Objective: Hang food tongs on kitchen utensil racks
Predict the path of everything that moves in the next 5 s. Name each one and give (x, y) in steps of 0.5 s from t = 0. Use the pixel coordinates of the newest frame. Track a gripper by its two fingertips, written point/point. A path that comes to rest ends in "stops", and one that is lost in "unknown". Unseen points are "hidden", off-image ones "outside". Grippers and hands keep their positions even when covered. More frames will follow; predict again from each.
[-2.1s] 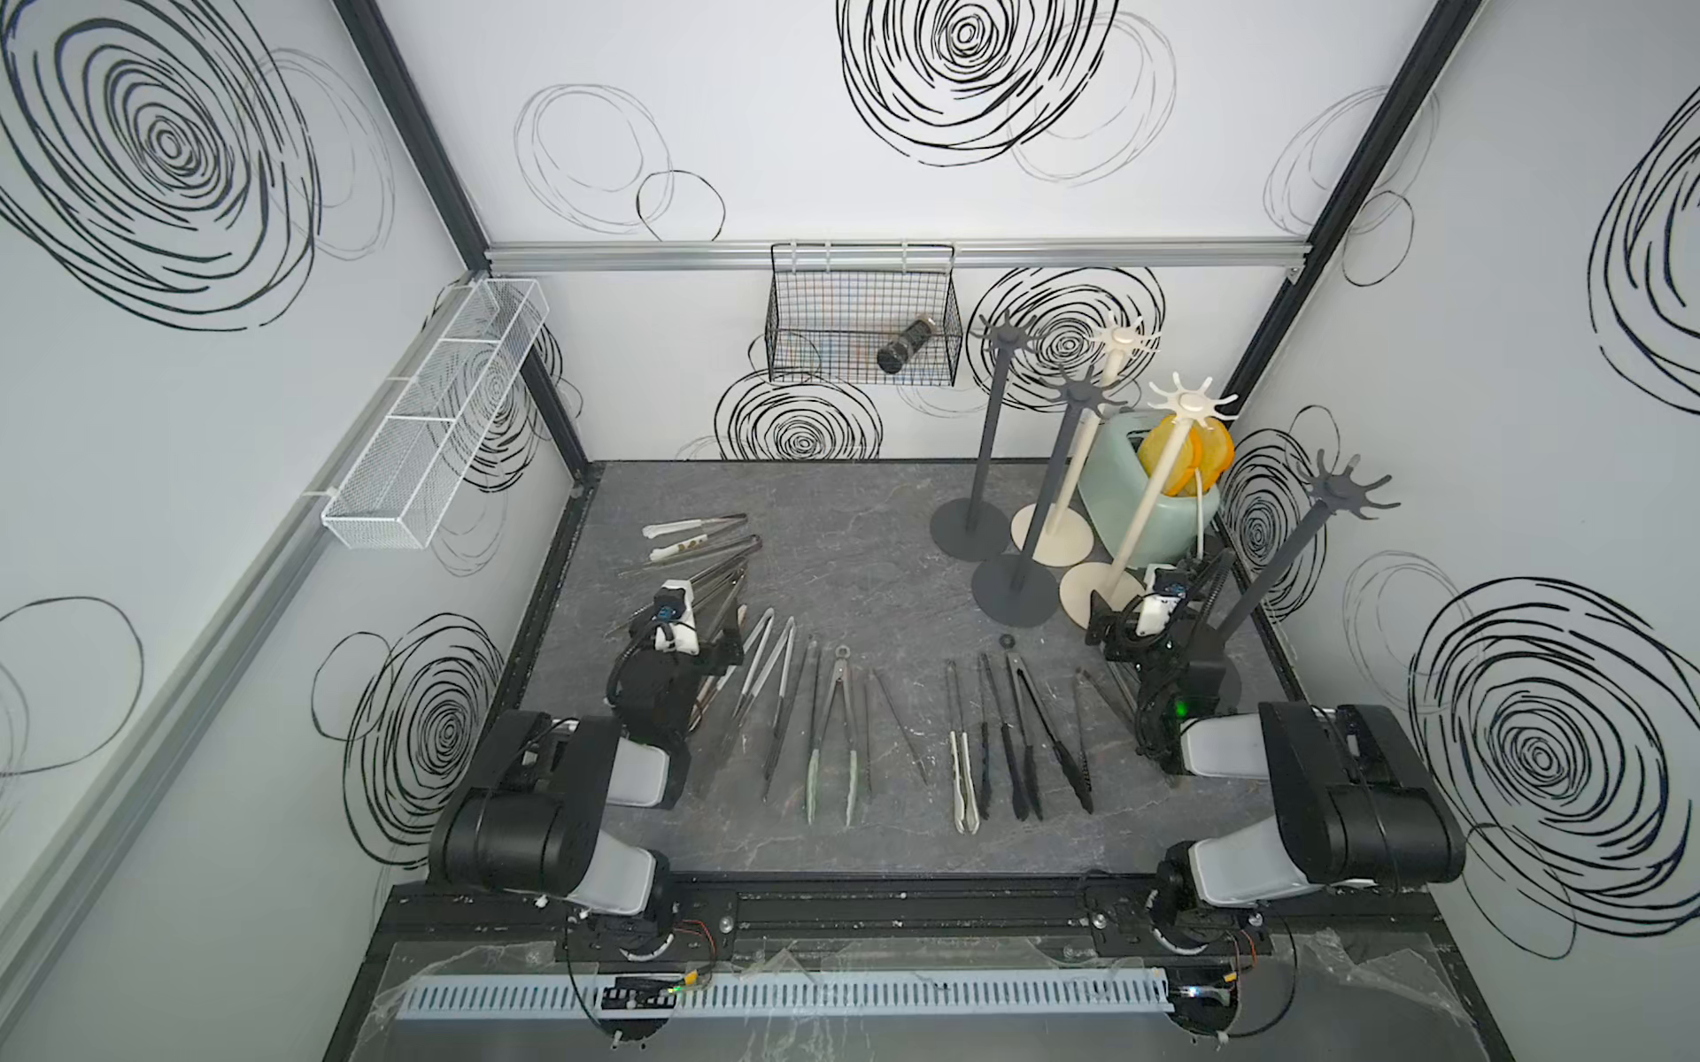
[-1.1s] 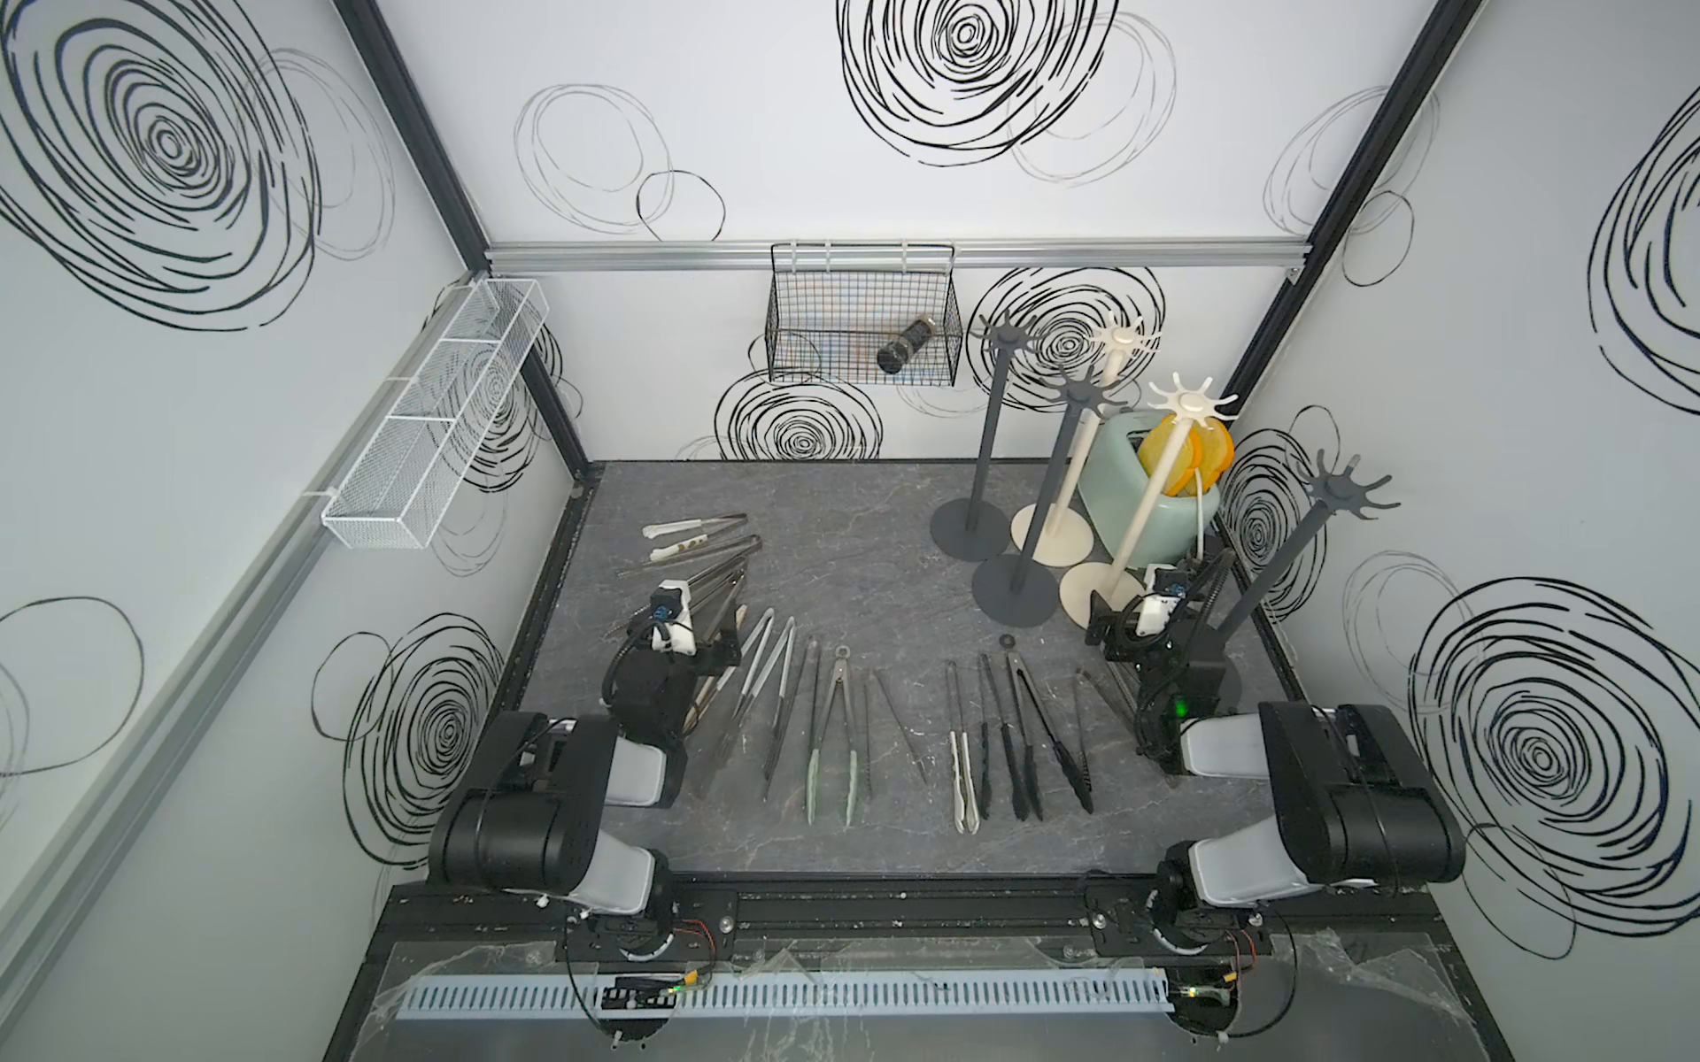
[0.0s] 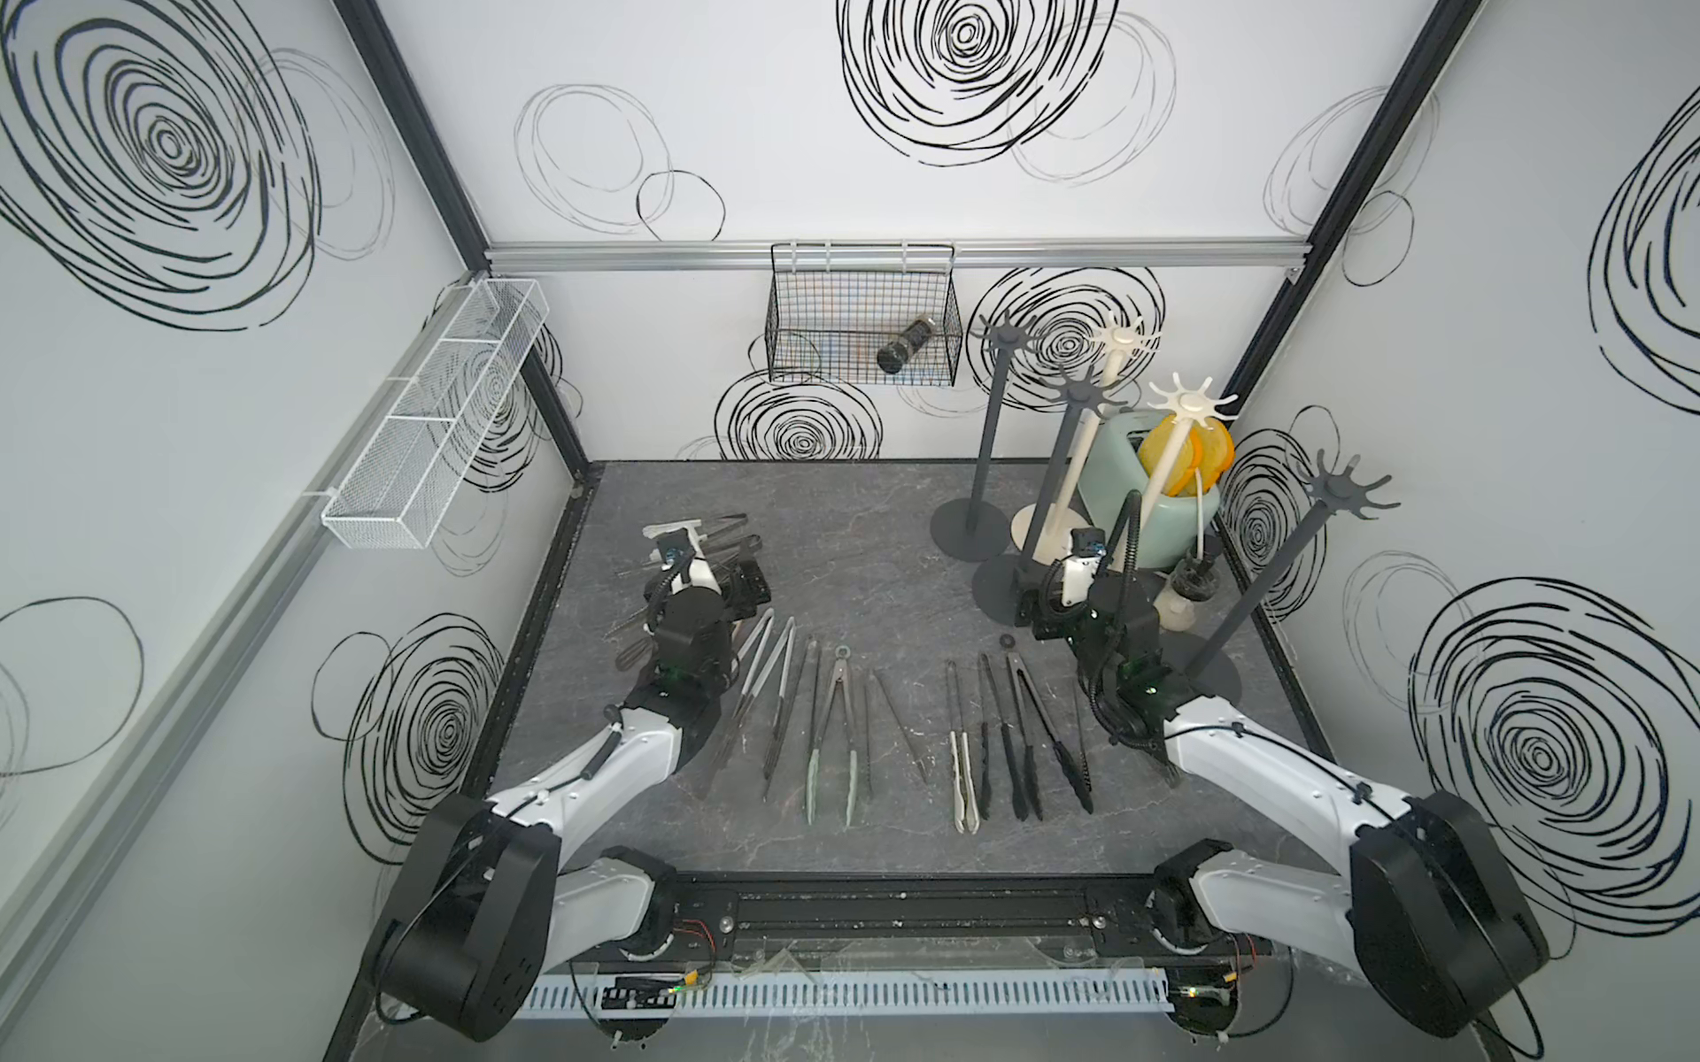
dark grey utensil rack: (1044, 504) (1044, 504) (1047, 502) (1044, 496) (982, 490) (872, 469) (824, 458) (811, 455) stops
robot's left gripper: (681, 560)/(747, 544) (732, 557)/(797, 557) (736, 555)/(802, 557) (743, 557)/(805, 561) (722, 558)/(783, 552) (728, 602)/(787, 595) (730, 603)/(790, 599) (731, 602)/(790, 598) (732, 604)/(792, 601) (734, 605)/(794, 602) (708, 584)/(769, 575)
robot's right gripper: (1017, 569)/(1079, 564) (1030, 511)/(1091, 516) (1032, 492)/(1067, 492) (1033, 493)/(1045, 491) (974, 503)/(984, 498) (851, 459)/(861, 452) (805, 458)/(813, 452) (792, 458)/(800, 452) (788, 457)/(796, 451) (780, 470)/(798, 458) (810, 527)/(847, 499)

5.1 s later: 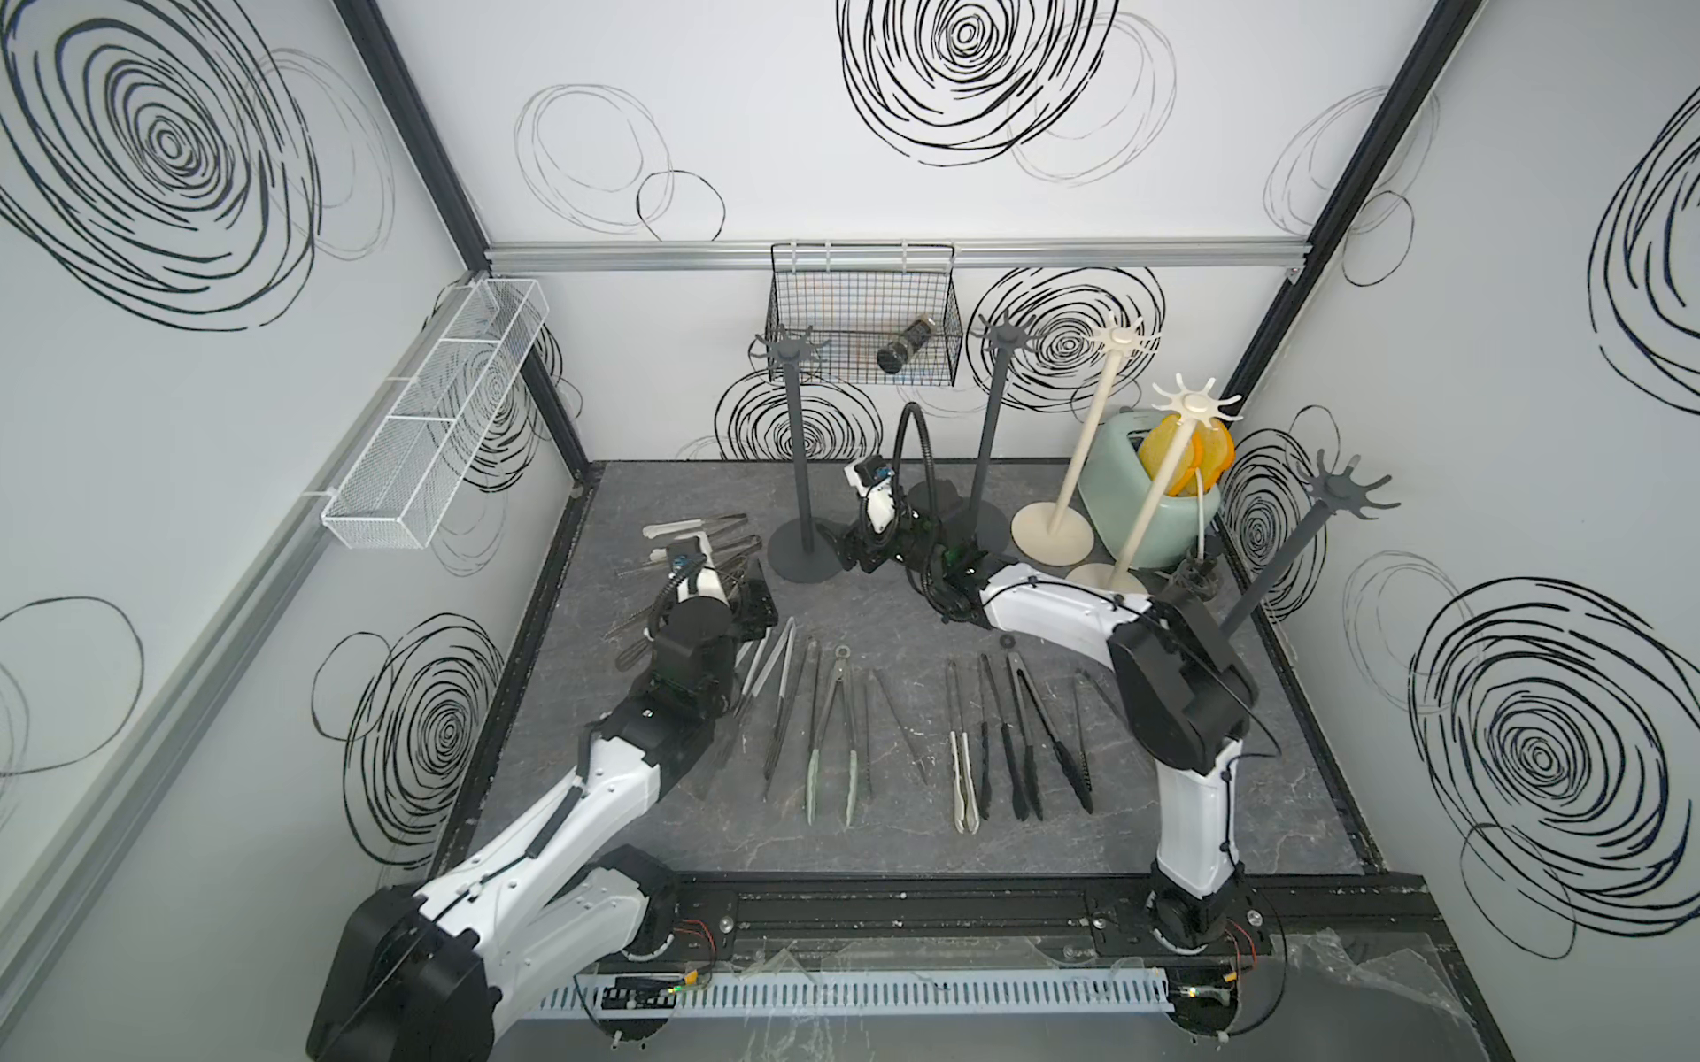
small white-tipped tongs: (693, 534) (693, 534) (693, 534) (693, 534) (693, 533) (692, 530) (683, 526) hidden hidden (741, 467) (763, 436)
robot's left gripper: (693, 573)/(753, 562) (640, 508)/(682, 503) (674, 521)/(704, 529) (684, 521)/(708, 533) (686, 530)/(708, 542) (688, 530)/(703, 538) (688, 533)/(691, 534) (669, 504)/(671, 505) (653, 422)/(657, 423) (764, 455)/(767, 456) (774, 432)/(776, 433)
robot's right gripper: (819, 525)/(857, 496) (864, 612)/(901, 583) (890, 670)/(921, 641) (892, 690)/(921, 662) (892, 695)/(920, 667) (893, 705)/(919, 680) (893, 704)/(919, 680) (894, 702)/(918, 680) (926, 658)/(954, 636) (929, 665)/(956, 645) (929, 673)/(957, 653)

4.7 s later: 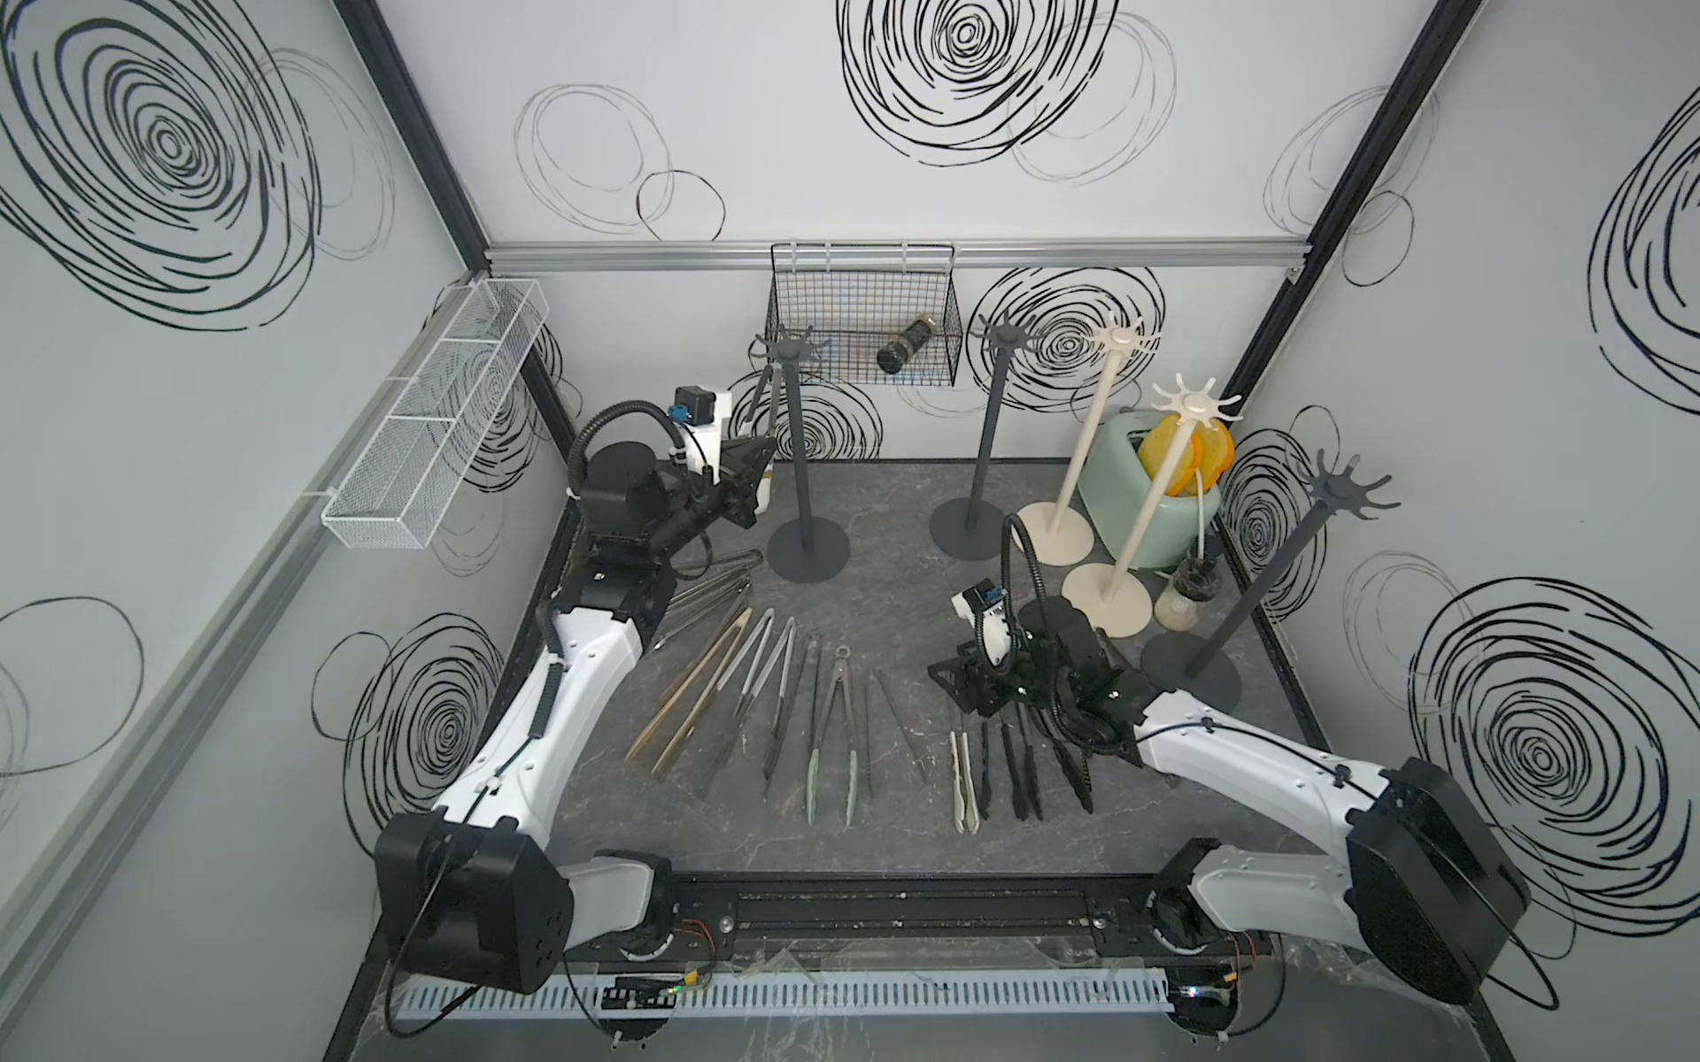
small white-tipped tongs: (760, 446) (765, 427) (757, 417) (768, 417) (774, 417) (788, 419) stops
slotted steel tongs: (1155, 717) (1155, 717) (1155, 717) (1155, 717) (1155, 717) (1155, 717) (1155, 717) (1155, 717) (1151, 715) (1139, 712) (1126, 675)
robot's left gripper: (771, 441)/(774, 442) (776, 428)/(779, 429) (771, 418)/(774, 419) (782, 422)/(785, 422) (783, 431)/(786, 432) (787, 448)/(798, 451) (798, 488)/(816, 492) (802, 557)/(827, 561) (801, 599)/(825, 603) stops
robot's right gripper: (929, 673)/(956, 653) (929, 674)/(957, 655) (928, 680)/(955, 661) (927, 683)/(954, 664) (926, 687)/(953, 667) (930, 685)/(958, 666) (998, 650)/(1034, 645) (1103, 654)/(1137, 663) (1109, 684)/(1130, 690) (1111, 682)/(1116, 683) (1102, 652)/(1106, 652)

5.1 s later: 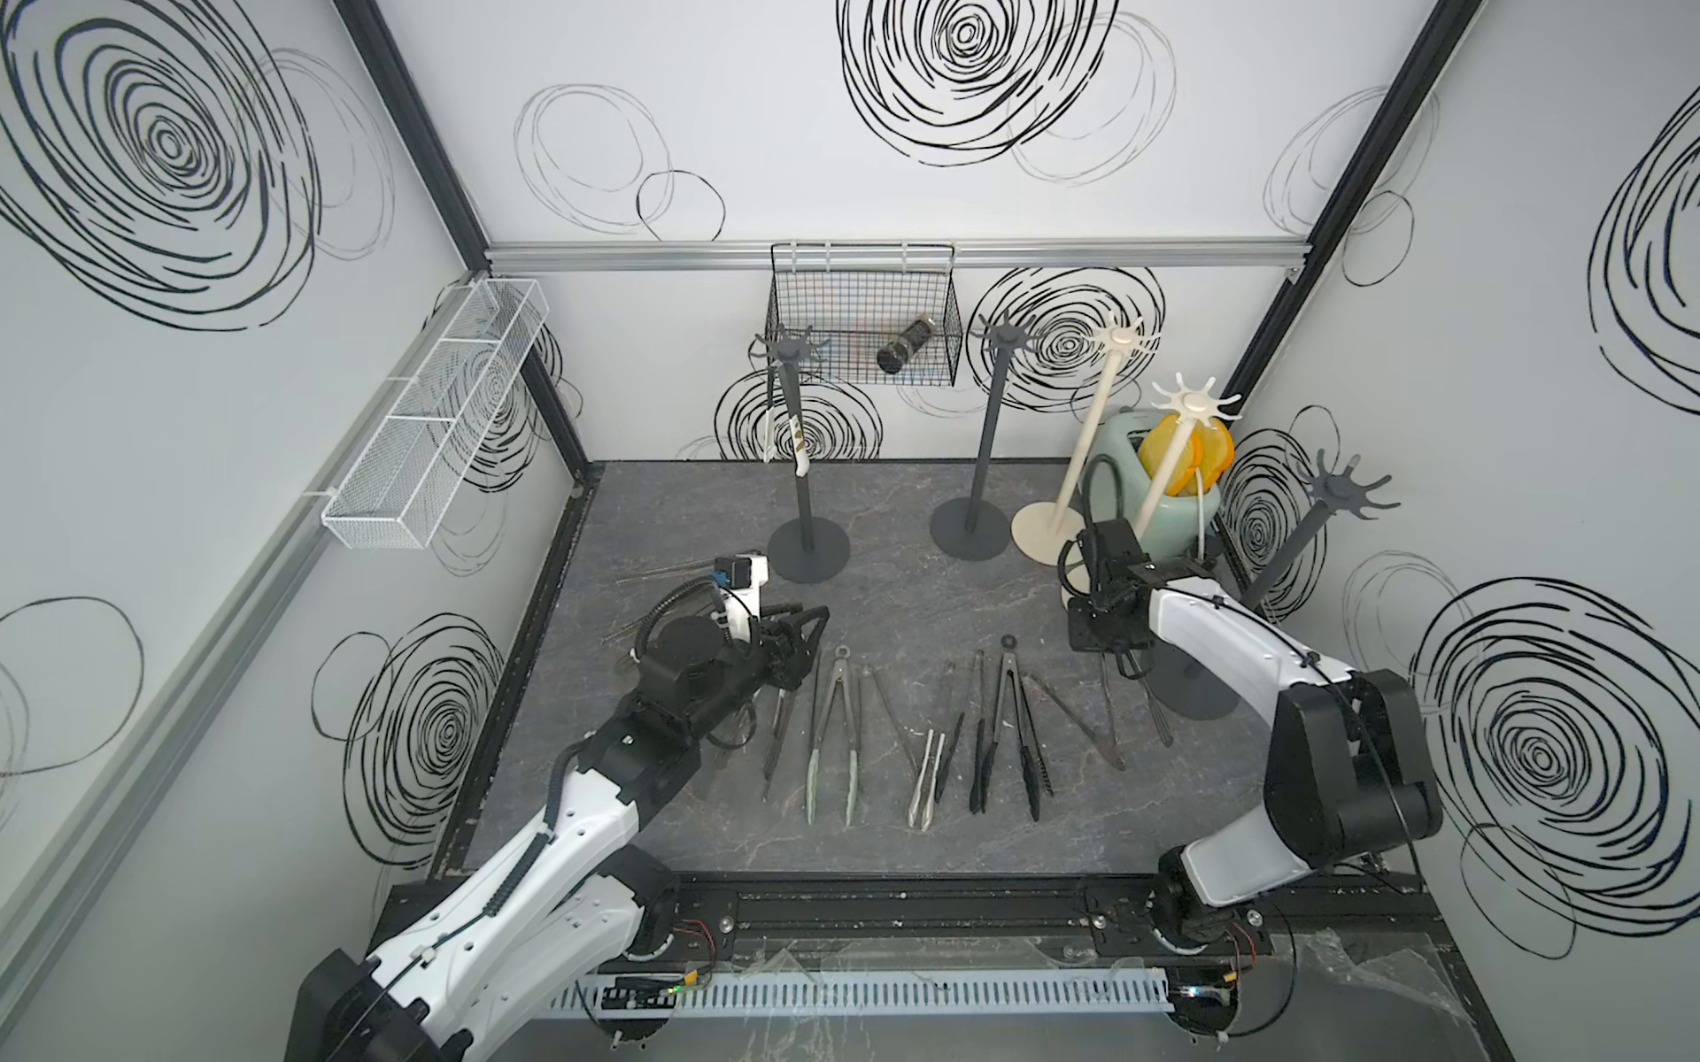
slotted steel tongs: (1124, 666) (1001, 568) (898, 459) (863, 435) (859, 432) (855, 429) (853, 429) (859, 417) (858, 401) (845, 415) (836, 426)
robot's right gripper: (1093, 637)/(1097, 637) (970, 534)/(973, 533) (871, 432)/(874, 430) (838, 408)/(841, 407) (834, 393)/(836, 391) (830, 399)/(833, 398) (830, 401)/(833, 399) (839, 391)/(841, 389) (837, 374)/(839, 372) (824, 387)/(827, 386) (816, 394)/(818, 392)

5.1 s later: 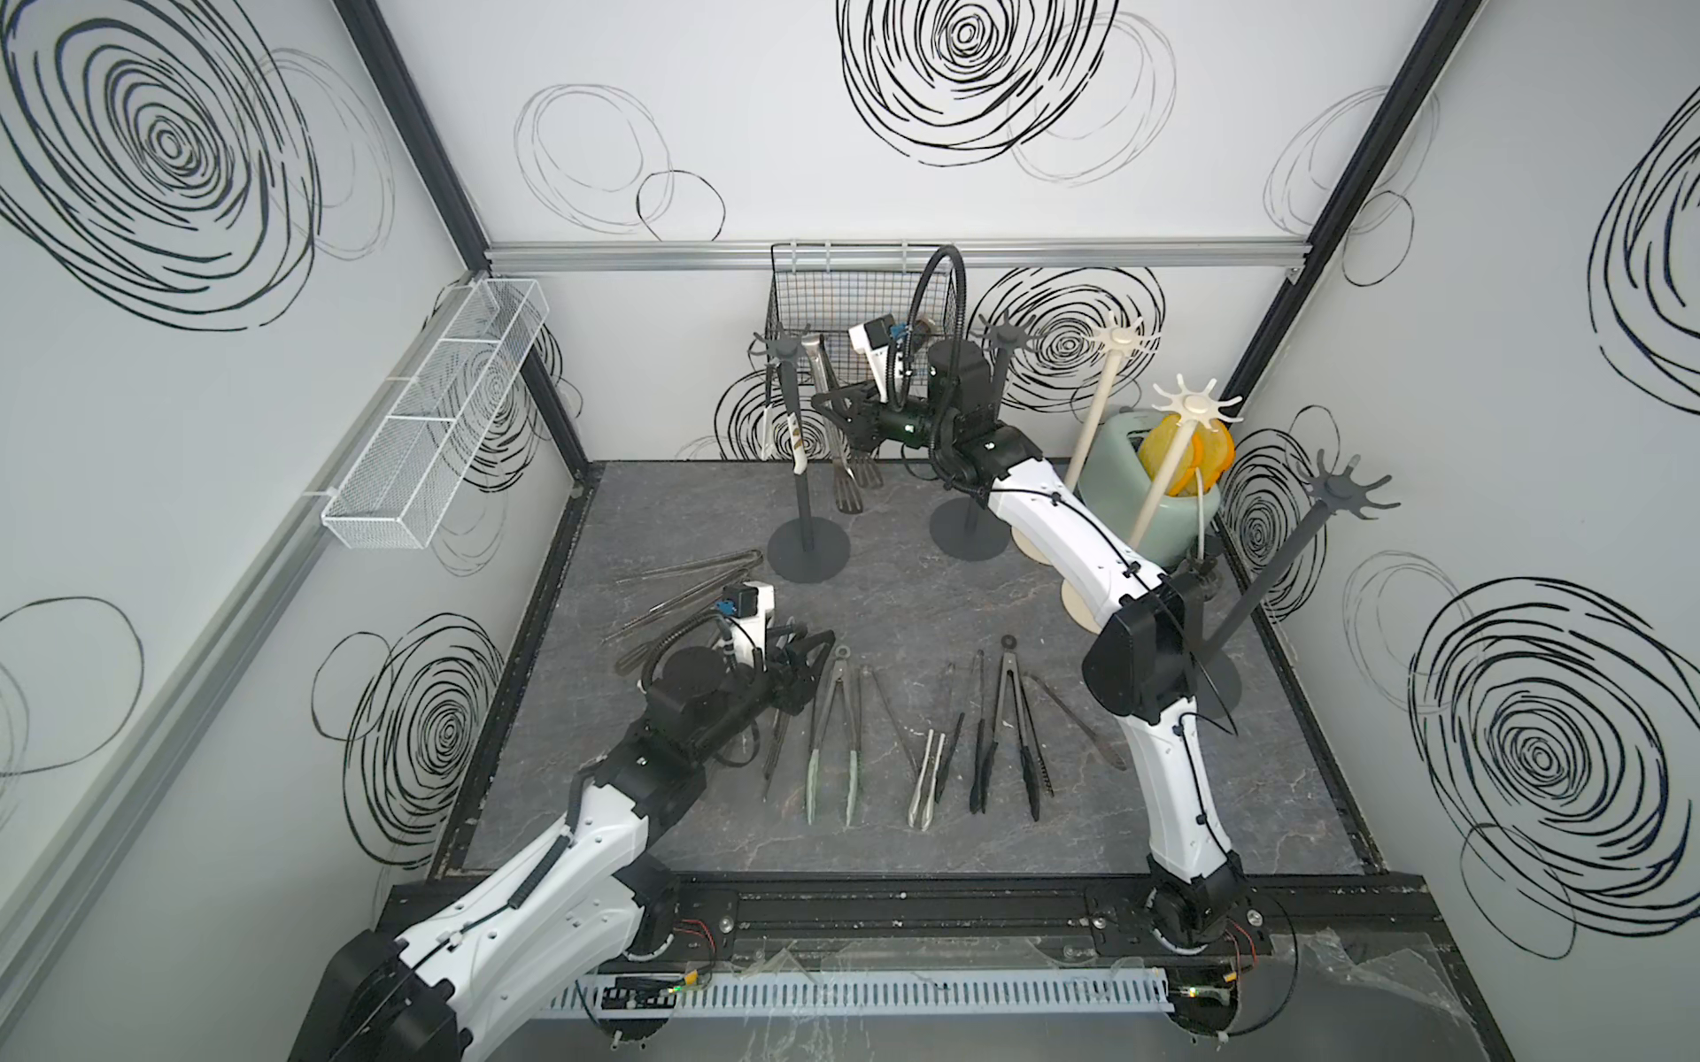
robot's left gripper: (807, 628)/(834, 637) (808, 631)/(834, 640) (808, 634)/(835, 643) (809, 634)/(836, 643) (809, 634)/(837, 644) (768, 589)/(809, 594) (697, 568)/(723, 568) (686, 578)/(709, 583) (684, 580)/(704, 586) (684, 577)/(703, 583) (677, 561)/(697, 567)
robot's right gripper: (814, 399)/(816, 397) (811, 410)/(813, 409) (809, 413)/(813, 411) (807, 421)/(814, 417) (800, 437)/(819, 429) (835, 498)/(868, 480) (905, 593)/(933, 573) (917, 640)/(941, 622) (915, 655)/(940, 641) stops

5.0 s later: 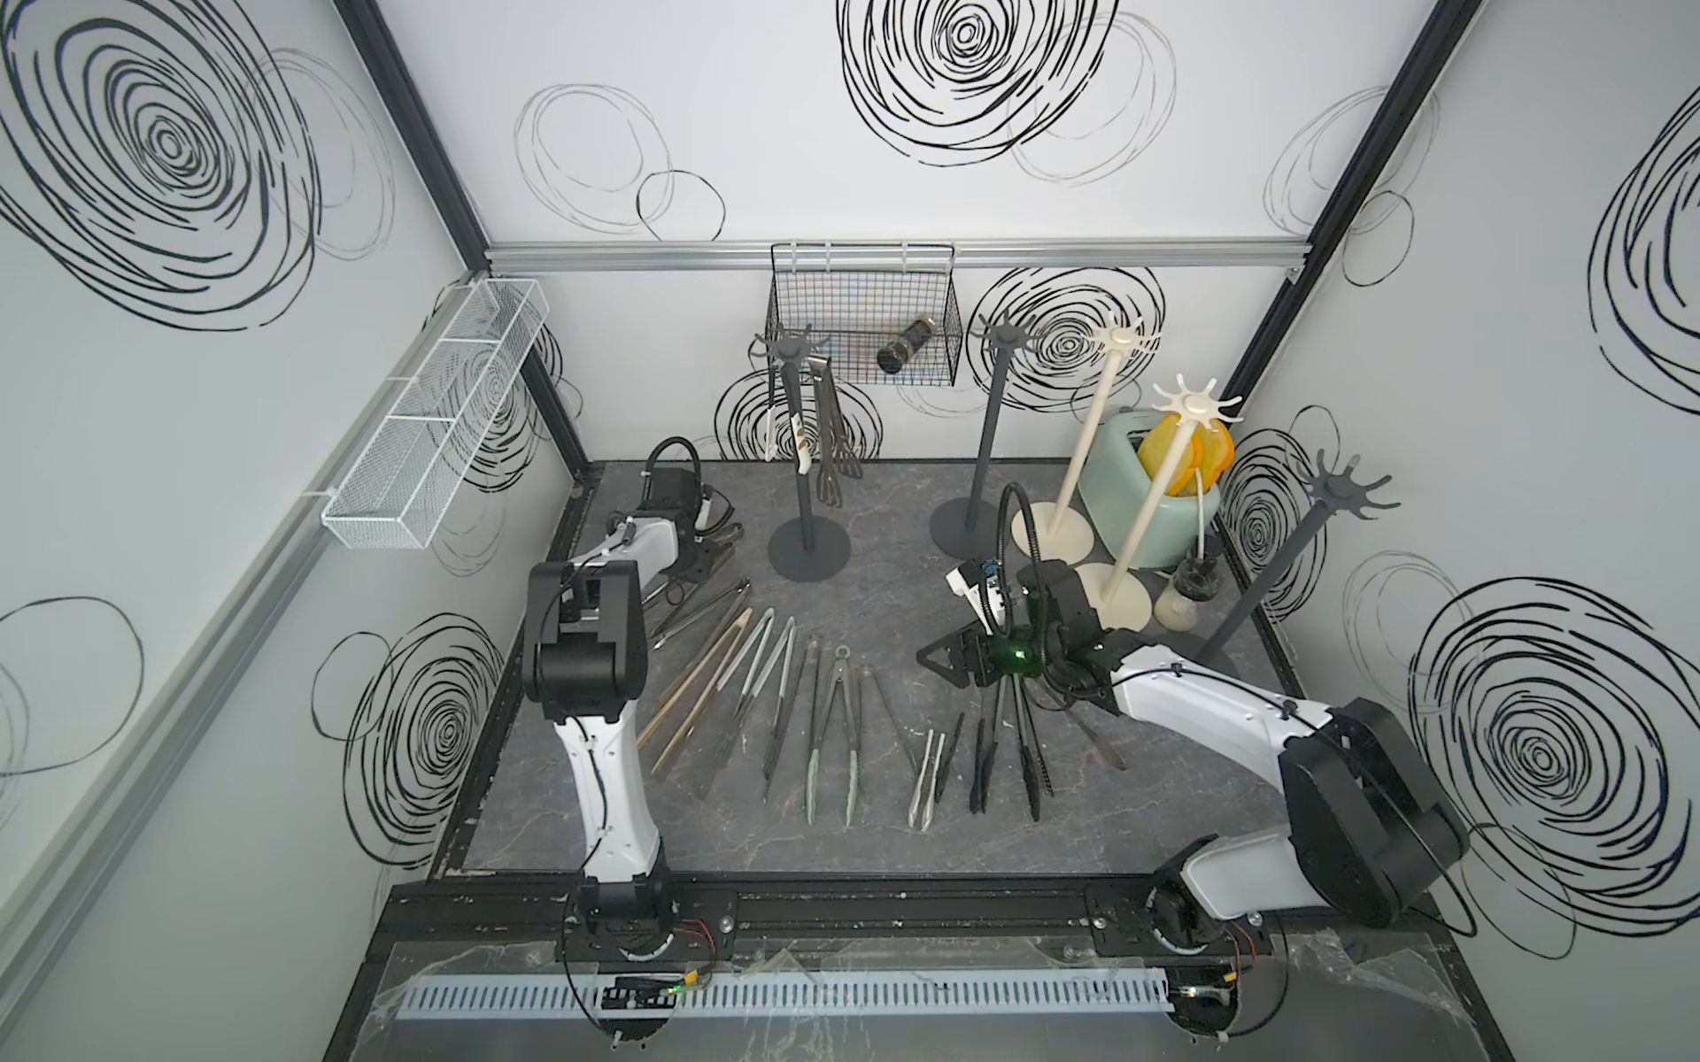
long steel tongs: (672, 568) (672, 568) (672, 568) (672, 567) (666, 562) (652, 549) (640, 513) (634, 465) (692, 461) (789, 475) (810, 462)
robot's left gripper: (677, 561)/(697, 567) (654, 513)/(678, 519) (662, 546)/(686, 553) (668, 540)/(692, 549) (675, 540)/(689, 544) (647, 542)/(649, 542) (642, 538)/(643, 538) (610, 447)/(611, 447) (676, 453)/(677, 453) (752, 455)/(753, 455) (782, 443)/(782, 443)

